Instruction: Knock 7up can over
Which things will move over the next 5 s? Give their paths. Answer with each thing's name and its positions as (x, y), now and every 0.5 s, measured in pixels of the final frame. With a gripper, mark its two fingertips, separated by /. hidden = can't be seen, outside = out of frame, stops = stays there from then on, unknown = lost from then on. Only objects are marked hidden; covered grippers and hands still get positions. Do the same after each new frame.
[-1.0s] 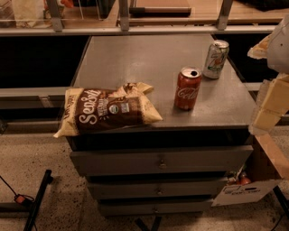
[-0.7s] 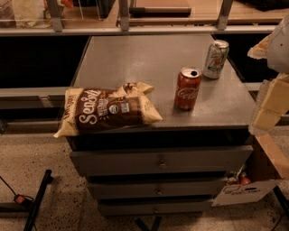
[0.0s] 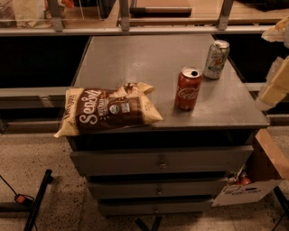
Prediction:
robot gripper with tan fingers: (260, 106)/(263, 36) (254, 93)/(266, 27) (248, 80)/(269, 18) (242, 67)/(270, 11) (235, 56)/(270, 10) (225, 57)/(256, 21) (217, 61)/(243, 29) (211, 66)/(234, 36) (207, 69)/(228, 40) (206, 69)/(224, 44) (207, 67)/(222, 48)

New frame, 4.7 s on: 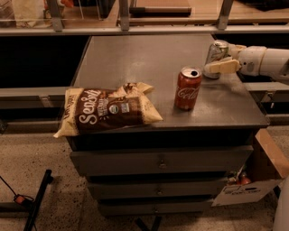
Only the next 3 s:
silver 7up can: (216, 60) (216, 58) (217, 56) (217, 50) (220, 50) (221, 54) (219, 62)
robot gripper with tan fingers: (205, 69)/(222, 46) (208, 66)/(221, 49) (210, 64)/(220, 53) (211, 59)/(220, 46) (213, 59)/(221, 45) (216, 64)/(221, 50) (216, 73)/(218, 57)

